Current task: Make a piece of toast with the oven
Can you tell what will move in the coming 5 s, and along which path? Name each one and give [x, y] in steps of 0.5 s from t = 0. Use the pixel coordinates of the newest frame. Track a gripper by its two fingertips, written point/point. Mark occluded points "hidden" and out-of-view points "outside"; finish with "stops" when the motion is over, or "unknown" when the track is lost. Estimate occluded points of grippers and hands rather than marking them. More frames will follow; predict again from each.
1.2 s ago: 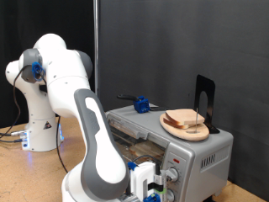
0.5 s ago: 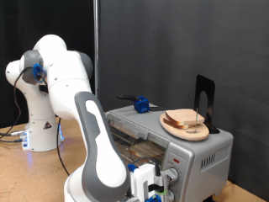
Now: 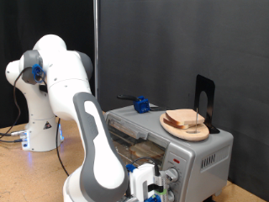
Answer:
gripper: [168, 200]/[167, 190] outside/[167, 190] outside/[166, 190] [170, 200]/[166, 190] [171, 200]/[166, 190] [171, 200]/[166, 190] [173, 200]/[168, 188] outside/[166, 179] outside/[167, 180] outside/[168, 183] outside/[169, 183]

